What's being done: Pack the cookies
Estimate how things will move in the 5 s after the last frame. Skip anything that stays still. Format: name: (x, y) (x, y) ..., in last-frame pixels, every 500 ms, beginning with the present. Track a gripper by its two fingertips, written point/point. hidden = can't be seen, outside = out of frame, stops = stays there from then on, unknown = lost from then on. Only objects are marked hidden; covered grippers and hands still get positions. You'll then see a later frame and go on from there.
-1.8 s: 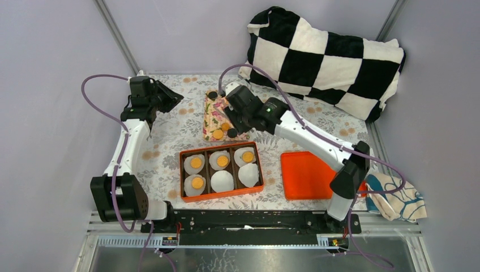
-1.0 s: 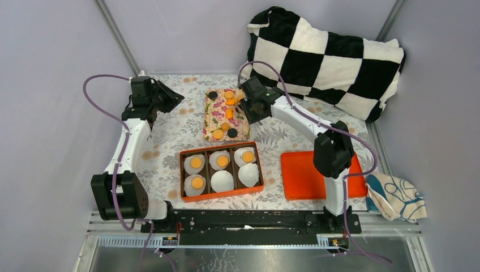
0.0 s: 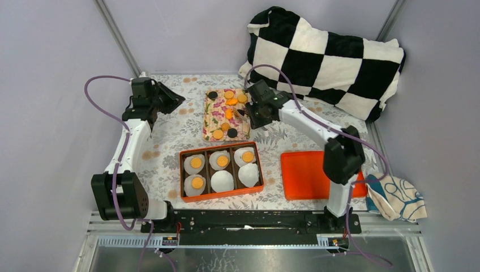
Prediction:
metal tongs: (249, 118) (238, 161) (238, 180) (241, 174) (243, 132) (245, 110) (247, 105) (249, 107) (249, 108) (248, 108) (247, 114)
black round cookie: (241, 113) (229, 157) (223, 178) (224, 182) stops
robot's left gripper: (182, 100)/(184, 98) (185, 102)/(187, 100) (187, 102)/(189, 100) (187, 102)/(189, 99) (187, 102)/(190, 99) (187, 103)/(190, 99) (189, 103)/(192, 100) (189, 103)/(192, 100) (190, 104)/(193, 101) stops
robot's right gripper: (253, 127)/(258, 125) (240, 169)/(245, 164) (249, 187)/(253, 181) (248, 184)/(255, 176) (241, 135)/(248, 130) (246, 114)/(253, 111) (248, 108)/(255, 105) (251, 125)/(258, 123) (254, 121)/(261, 119) (253, 120)/(261, 117) (251, 124)/(258, 121)

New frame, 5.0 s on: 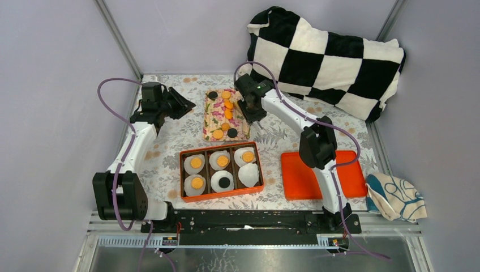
metal tongs: (247, 114) (252, 118) (256, 139) (261, 172) (264, 179) (265, 180) (265, 164) (272, 122) (274, 116) stops
golden round cookie: (238, 106) (243, 111) (243, 129) (246, 165) (252, 170) (250, 176) stops
robot's left gripper: (192, 107)/(195, 104) (192, 106)/(195, 104) (192, 106)/(195, 104) (196, 108)/(199, 105) (197, 108)/(200, 105) (199, 108)/(202, 105) (199, 109)/(203, 105) (202, 109)/(206, 106) (203, 110)/(206, 108) (216, 115)/(216, 115) (220, 143)/(220, 143)
robot's right gripper: (251, 124)/(257, 121) (255, 124)/(261, 120) (261, 138)/(268, 134) (267, 183)/(275, 178) (271, 185)/(278, 181) (270, 185)/(279, 180) (269, 172)/(273, 170) (276, 129)/(280, 128) (274, 117)/(277, 116) (272, 121)/(282, 120) (278, 107)/(287, 107)

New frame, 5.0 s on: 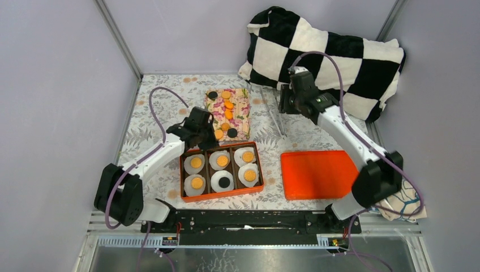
black round cookie: (224, 183) (223, 177) (223, 163) (225, 157) stops
golden round cookie: (250, 176) (249, 171) (248, 159) (250, 154) stops
orange compartment box: (221, 171) (221, 166) (221, 152) (222, 147) stops
orange box lid: (323, 175) (323, 175) (323, 175) (323, 175) (321, 172) (307, 153) (290, 147) (287, 147) (285, 146) (274, 146) (281, 139)
floral tray with cookies: (227, 115) (227, 114) (228, 106) (228, 102) stops
robot's left gripper: (219, 145)/(219, 145) (222, 149)/(222, 149) (229, 136)/(229, 136) (230, 131)/(230, 131) (231, 129)/(231, 129) (243, 137)/(244, 137) (258, 128)/(264, 125) (253, 128)/(258, 124) (245, 122)/(249, 117) (256, 129)/(260, 124) (262, 130)/(263, 130)
robot's right gripper: (279, 108)/(288, 108) (287, 152)/(297, 152) (280, 167)/(291, 167) (279, 177)/(289, 176) (282, 177)/(282, 177) (275, 156)/(275, 156) (265, 156)/(265, 156) (266, 158)/(266, 158) (264, 158)/(264, 158) (255, 159)/(255, 159) (254, 159)/(254, 159)

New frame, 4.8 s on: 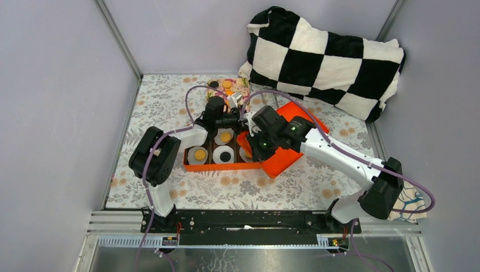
orange box lid: (282, 140) (278, 139) (279, 126) (275, 121) (271, 119) (268, 117) (255, 101) (228, 93) (211, 111) (211, 129) (214, 142)
robot's left gripper: (263, 129)/(263, 128) (260, 131)/(261, 130) (261, 119)/(262, 118) (254, 122)/(255, 121) (252, 123)/(253, 122) (249, 118)/(252, 114) (214, 53)/(214, 53) (187, 86)/(187, 86) (182, 92)/(182, 92) (189, 115)/(189, 115) (197, 124)/(197, 124)
robot's right gripper: (254, 160)/(254, 160) (252, 152)/(259, 146) (256, 154)/(264, 146) (264, 147)/(270, 140) (263, 145)/(269, 138) (264, 138)/(266, 136) (262, 130)/(264, 128) (246, 90)/(248, 90) (233, 115)/(233, 116) (234, 128)/(234, 129) (239, 140)/(240, 142)

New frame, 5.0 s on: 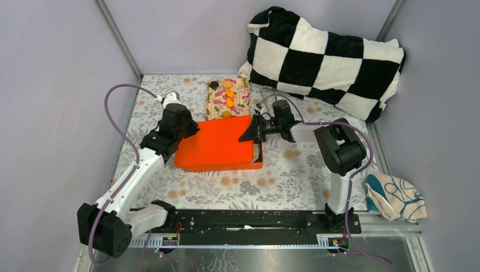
orange compartment box: (223, 147) (226, 146) (230, 145) (234, 145) (245, 144) (245, 144) (245, 144) (244, 144) (251, 146) (256, 146) (259, 147)
orange box lid: (215, 142) (224, 140) (230, 139) (235, 141) (243, 141) (243, 141) (243, 141) (244, 142) (251, 143) (256, 144) (259, 144)
robot's left gripper: (197, 124)/(197, 124) (205, 132)/(205, 132) (213, 139)/(213, 139) (217, 146)/(217, 146) (223, 145)/(223, 145) (211, 129)/(211, 129) (190, 151)/(190, 151) (203, 140)/(203, 140) (209, 141)/(209, 141) (218, 144)/(218, 144) (219, 144)/(219, 144)
robot's right gripper: (240, 140)/(241, 141) (249, 137)/(249, 138) (254, 137)/(256, 138) (260, 132)/(266, 136) (275, 127)/(284, 132) (290, 133)/(292, 134) (287, 139)/(288, 139) (279, 142)/(279, 142) (289, 136)/(289, 136) (285, 132)/(285, 132) (284, 139)/(284, 139)

